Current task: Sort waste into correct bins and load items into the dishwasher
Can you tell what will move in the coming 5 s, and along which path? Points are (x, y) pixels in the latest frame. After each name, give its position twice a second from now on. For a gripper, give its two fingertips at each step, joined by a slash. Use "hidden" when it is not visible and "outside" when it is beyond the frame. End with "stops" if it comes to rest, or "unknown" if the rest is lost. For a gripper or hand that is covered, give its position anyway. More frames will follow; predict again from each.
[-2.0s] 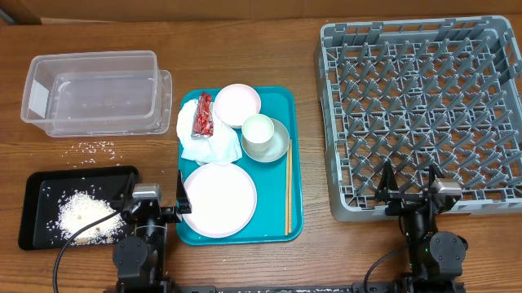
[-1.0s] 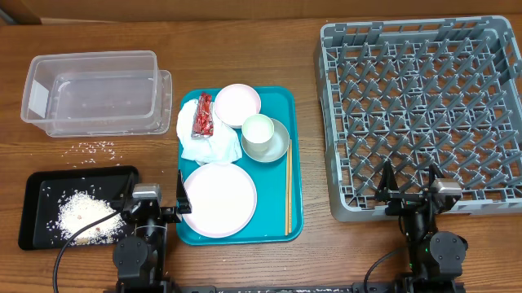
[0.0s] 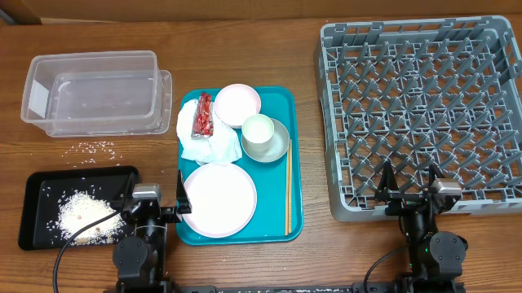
robot's right gripper: (387, 163)/(430, 165) (387, 163)/(430, 165) (387, 163)/(430, 165) (387, 163)/(430, 165) (385, 166)/(420, 152) (445, 187)/(483, 166) (437, 91)/(480, 86) (304, 48)/(340, 47) (247, 98)/(284, 88) (228, 143)/(263, 123) (224, 155)/(256, 137)

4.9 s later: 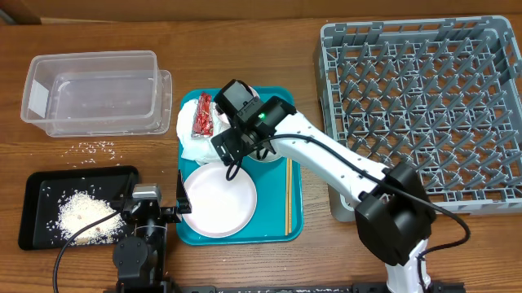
white cup: hidden hidden hidden hidden hidden (378, 44) (390, 70) (390, 69) (396, 75) (402, 81) (406, 86)
robot's right gripper: (223, 153)/(256, 134) (233, 151)/(252, 139) (239, 139)/(248, 134) (249, 141)/(251, 140) (254, 114)/(254, 114) (372, 40)/(372, 40) (392, 67)/(392, 67) (394, 62)/(394, 63) (401, 65)/(401, 65) (411, 74)/(410, 75) (414, 69)/(413, 71)

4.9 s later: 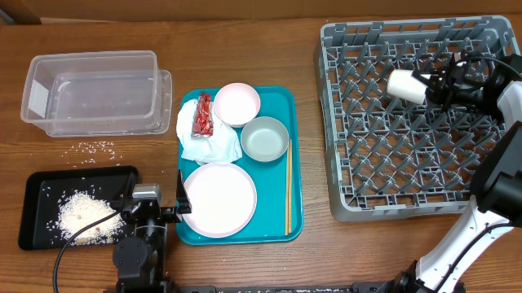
white cup: (407, 86) (401, 85) (395, 84) (415, 83) (430, 83) (431, 81) (430, 80) (419, 81) (414, 88) stops
robot's right gripper: (413, 73)/(412, 75) (403, 71)/(402, 73) (406, 74)/(412, 82) (382, 78)/(399, 84) (386, 83)/(403, 90) (456, 58)/(492, 70) (438, 74)/(455, 81) (429, 84)/(436, 87) (394, 89)/(396, 90) (381, 88)/(381, 88) (414, 71)/(426, 75)

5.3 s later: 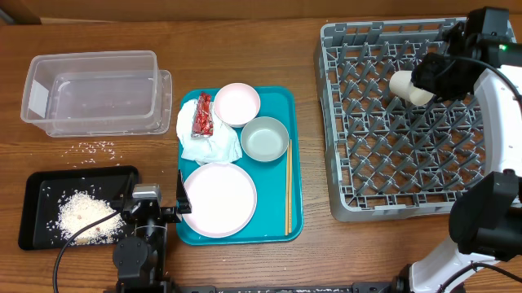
white cup: (412, 88) (411, 88) (410, 88) (411, 87) (411, 85) (403, 74) (394, 74) (405, 79) (405, 84) (411, 87) (413, 96)
robot's right gripper: (412, 80)/(427, 85) (401, 81)/(415, 86) (403, 79)/(412, 83) (399, 80)/(405, 82) (403, 82)/(403, 82) (401, 67)/(401, 67) (397, 71)/(397, 71) (409, 74)/(409, 74) (411, 80)/(410, 82) (429, 85)/(432, 90) (429, 70)/(433, 73)

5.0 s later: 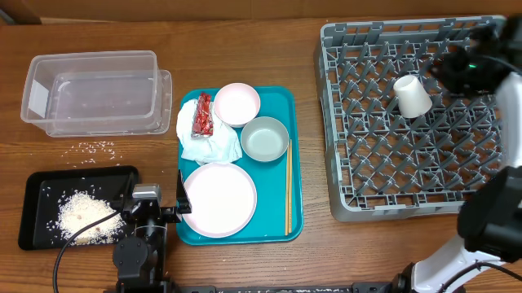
white cup: (413, 97) (413, 98) (415, 100) (413, 97) (413, 97) (413, 98) (414, 100) (416, 106) stops
robot's right gripper: (425, 68)/(429, 72) (402, 71)/(402, 72) (418, 88)/(418, 88) (425, 71)/(427, 72) (417, 67)/(418, 67) (412, 75)/(412, 75) (410, 86)/(410, 86) (428, 101)/(428, 101) (431, 94)/(431, 94) (329, 54)/(351, 62) (256, 127)/(272, 122)

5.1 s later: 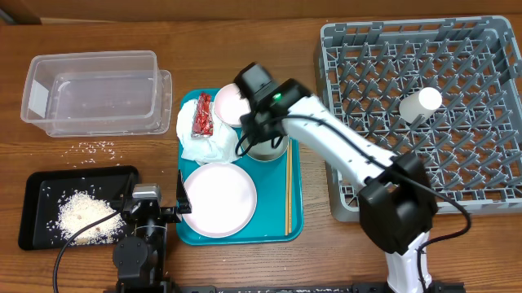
grey bowl: (265, 139) (265, 139) (271, 129) (337, 89) (426, 37) (409, 30) (406, 40) (414, 56) (421, 70) stops
robot's right gripper: (250, 136)/(266, 130) (242, 147)/(254, 142) (254, 149)/(254, 149) (296, 74)/(298, 73) (419, 17)/(419, 17) (407, 23)/(407, 23) (399, 35)/(399, 36) (433, 43)/(435, 49) (443, 31)/(453, 41) (419, 66)/(420, 66) (441, 69)/(441, 69)

